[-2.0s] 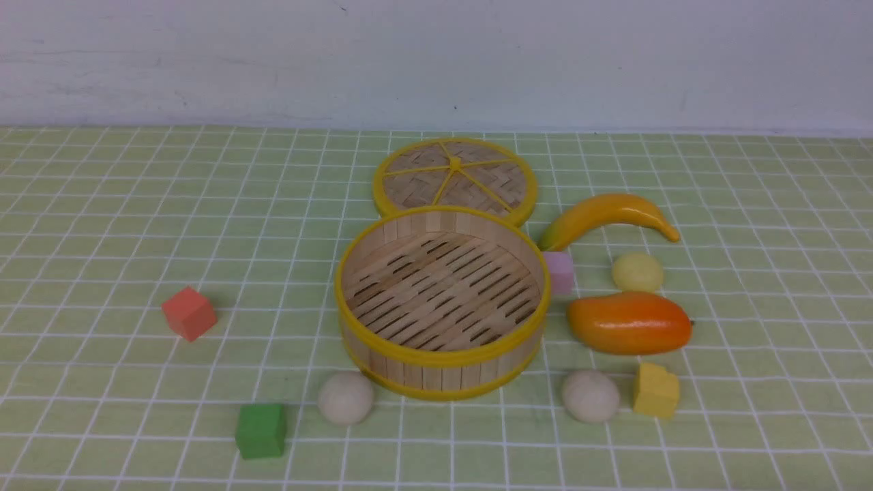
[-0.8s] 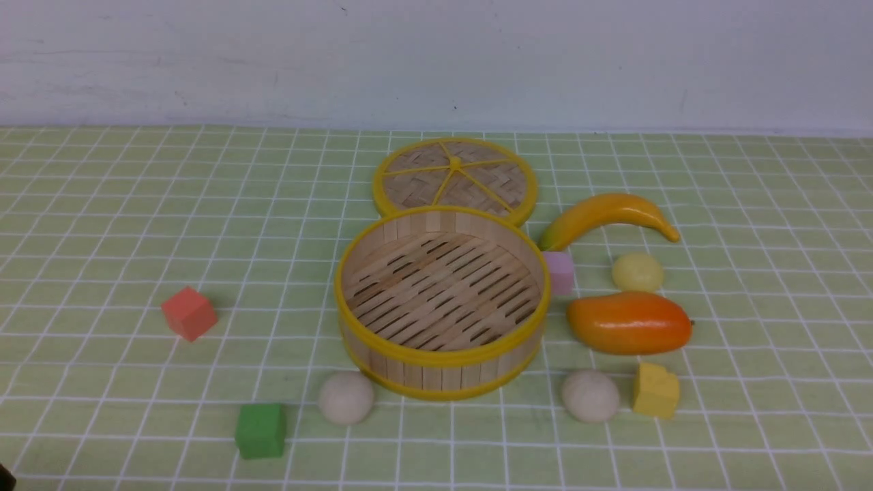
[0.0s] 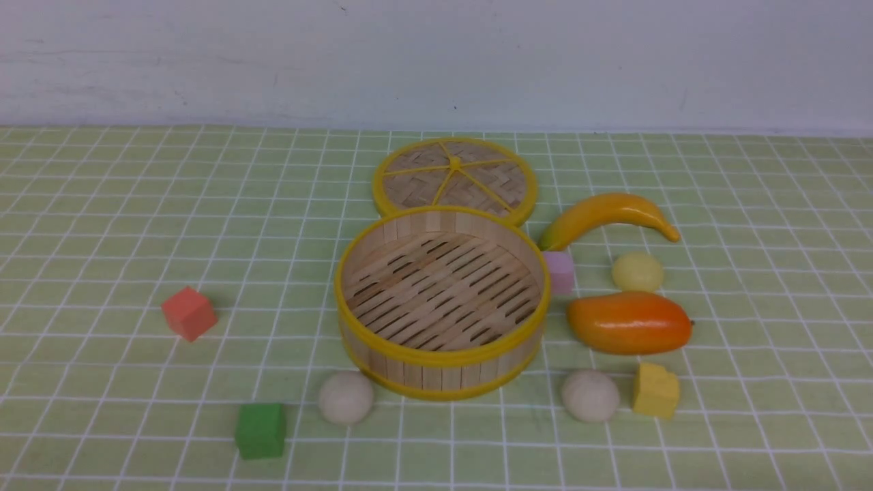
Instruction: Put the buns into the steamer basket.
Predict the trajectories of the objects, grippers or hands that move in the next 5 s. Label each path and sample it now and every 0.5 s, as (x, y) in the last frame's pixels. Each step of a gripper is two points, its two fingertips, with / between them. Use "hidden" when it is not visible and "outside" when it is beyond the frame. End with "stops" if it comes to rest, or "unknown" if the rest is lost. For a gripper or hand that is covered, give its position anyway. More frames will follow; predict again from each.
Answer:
white bun: (346, 397) (346, 397) (346, 397) (346, 397) (346, 397) (346, 399) (347, 379) (369, 268) (376, 288) (384, 307) (386, 311)
robot's left gripper: outside outside (1, 134)/(39, 117) (306, 328)/(334, 325) (335, 373)/(362, 371) (337, 386)/(364, 383) (344, 397)/(344, 397) (371, 229)/(371, 229) (378, 306)/(384, 306) (317, 259)/(361, 261) (165, 117)/(180, 116)

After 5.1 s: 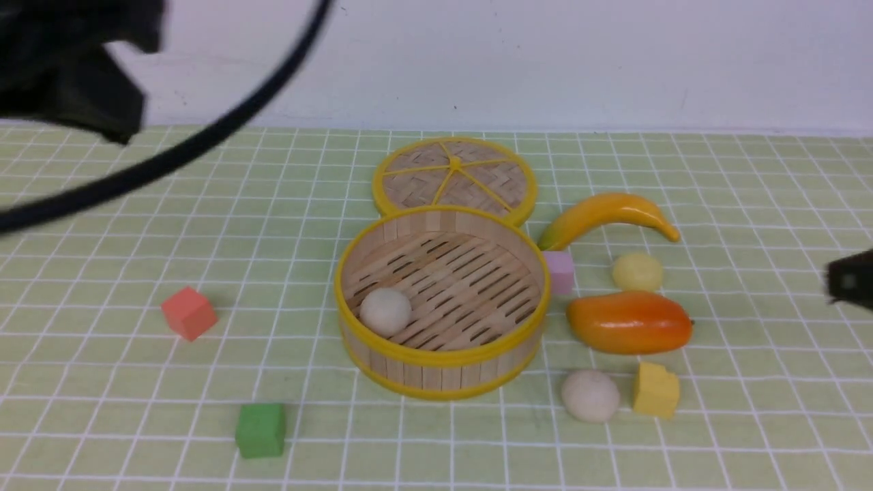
yellow bun: (637, 273) (637, 273) (637, 273) (637, 273) (630, 262) (571, 242) (497, 280) stops
robot's left gripper: (123, 112)/(127, 112) outside (4, 424)/(4, 424) (3, 422)/(3, 422) (1, 443)/(3, 443) outside outside outside outside outside outside
robot's right gripper: (830, 278)/(865, 277) (709, 262)/(737, 261) (644, 245)/(669, 243) (629, 257)/(652, 254) (645, 264)/(646, 264) (527, 225)/(528, 225) (495, 265)/(502, 264) (550, 268)/(592, 257) (590, 393)/(623, 386) (579, 377)/(604, 373) (587, 392)/(597, 391)

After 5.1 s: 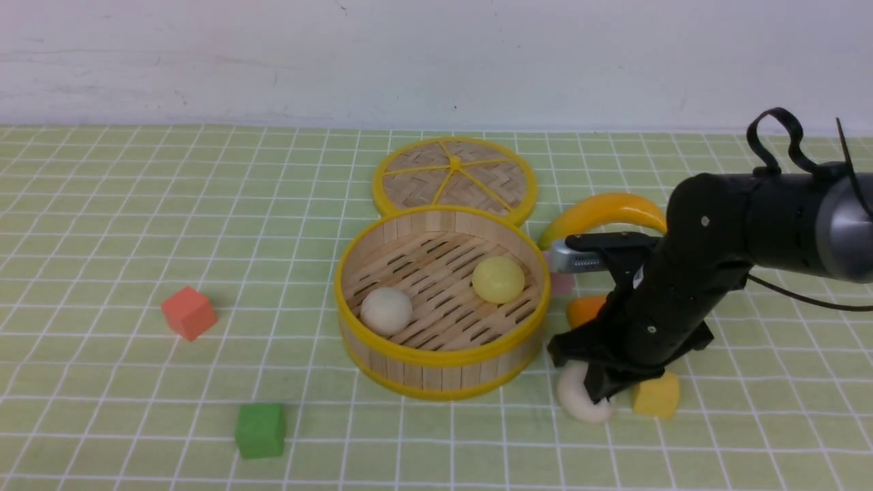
white bun: (585, 391) (545, 327) (506, 318) (466, 324) (450, 326) stops
robot's right gripper: (591, 390)/(594, 390) (576, 324)/(578, 323) (461, 295)/(464, 295) (448, 322)/(474, 314) (577, 265)/(622, 251) outside outside outside stops

